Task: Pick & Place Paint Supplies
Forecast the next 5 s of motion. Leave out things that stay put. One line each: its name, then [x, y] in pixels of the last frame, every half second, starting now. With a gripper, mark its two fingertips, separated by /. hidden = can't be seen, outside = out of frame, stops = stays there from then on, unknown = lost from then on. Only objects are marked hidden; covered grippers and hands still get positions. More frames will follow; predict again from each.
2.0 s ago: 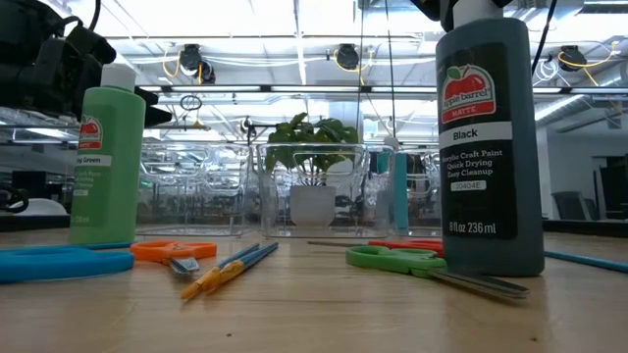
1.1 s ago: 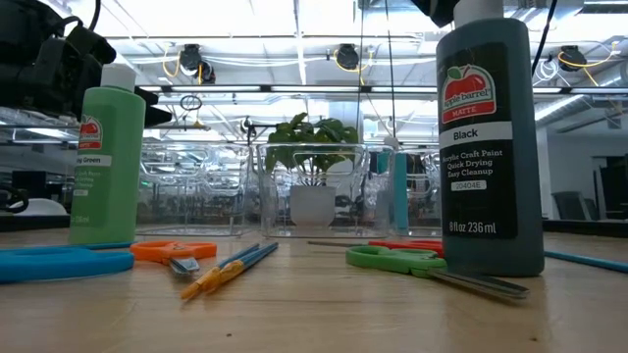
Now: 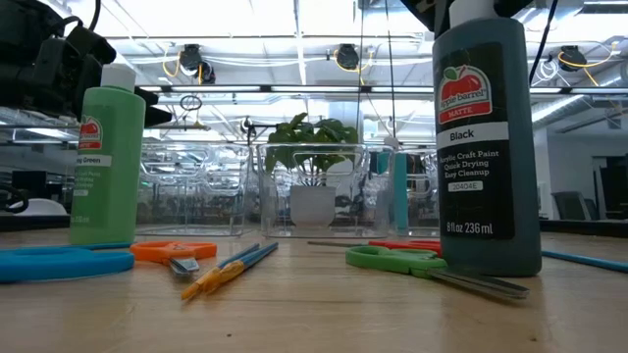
black paint bottle: [486, 139] [487, 137] [462, 121] [437, 104] [441, 162] [444, 186] stops
robot's right gripper: [483, 65]/[437, 85] [474, 61]/[448, 75] outside/[418, 4] [431, 76]/[435, 80] [433, 136]/[438, 138] [435, 158]/[439, 158] [430, 159]/[436, 159] [429, 114]/[435, 119] outside/[459, 17] outside outside

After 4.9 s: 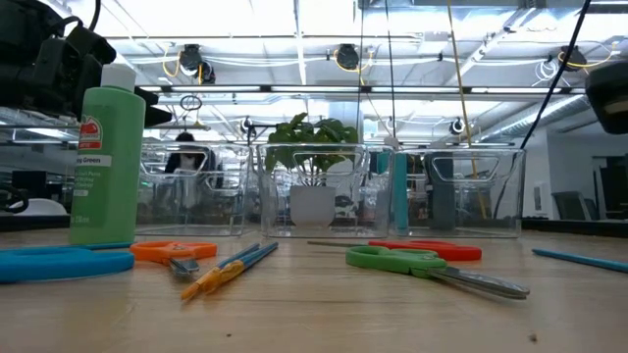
blue paintbrush: hidden hidden hidden hidden hidden [529, 57] [381, 36] [367, 10] hidden hidden hidden

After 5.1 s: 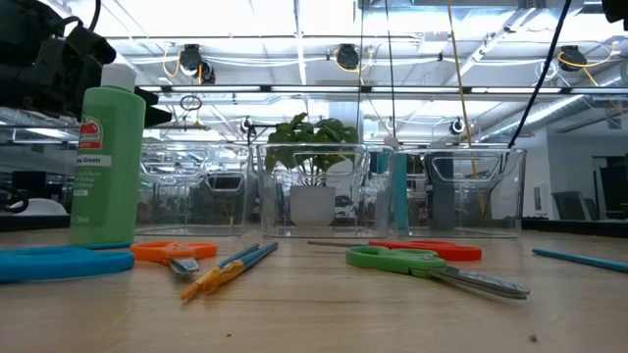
blue paintbrush: hidden hidden [403, 15] [383, 43] [332, 60] [321, 113] [331, 164] [332, 215] [332, 230] stops
robot's right gripper: outside outside outside outside [312, 6]/[312, 6] [281, 81]/[281, 81] [307, 132]/[307, 132] [321, 145]/[323, 146] [310, 107]/[322, 116] outside outside/[548, 226]

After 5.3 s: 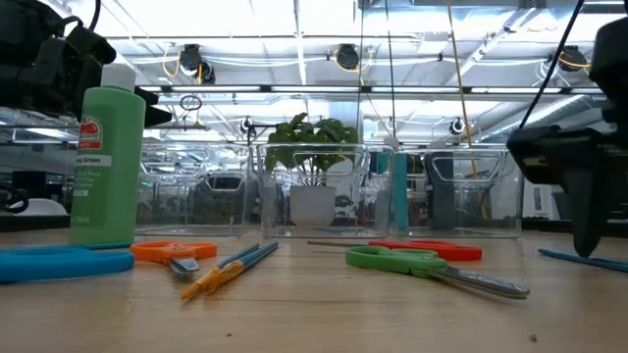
blue paintbrush: [598, 263] [506, 259] [518, 258] [525, 258] [525, 258] [525, 258] [525, 258] [525, 259] [543, 259] [588, 258] [557, 192]
robot's right gripper: outside/[569, 290] [478, 245]/[459, 230] [451, 237]/[444, 231] [456, 254]/[450, 247] [493, 275]/[483, 272] [585, 266]/[583, 266] [566, 200]/[543, 199] [622, 323]/[528, 309] outside/[553, 344] [567, 351]/[566, 350] [491, 213]/[491, 213]

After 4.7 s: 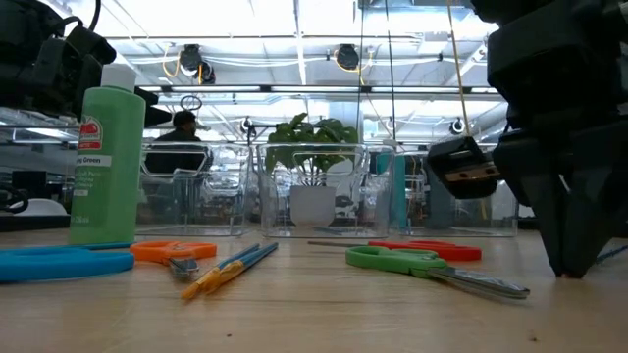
blue paintbrush: [601, 258] [528, 148] [444, 94] [494, 38] [535, 5] hidden hidden hidden hidden hidden [401, 44]
robot's right gripper: [544, 318]/[543, 318] [442, 140]/[442, 140] [352, 53]/[352, 53] outside outside outside outside outside outside outside outside

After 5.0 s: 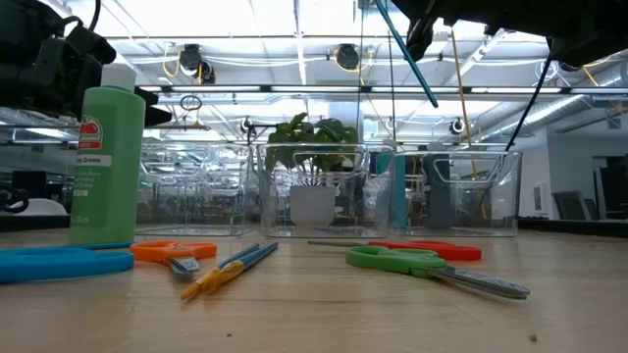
blue paintbrush: [401, 44] [387, 60] [363, 89] [350, 142] [341, 197] [336, 229] stops
red scissors: [407, 249] [407, 249] [407, 249] [407, 249] [407, 249] [407, 249] [407, 249] [407, 249] [407, 249] [416, 234] [424, 219]
robot's right gripper: outside [352, 10]/[352, 10] [333, 51]/[333, 51] [320, 117]/[320, 117] [312, 137]/[317, 140] [292, 72]/[300, 84] outside/[312, 23] [434, 27]/[397, 60] [487, 301]/[449, 287] [499, 329]/[480, 319] [482, 311]/[481, 310]

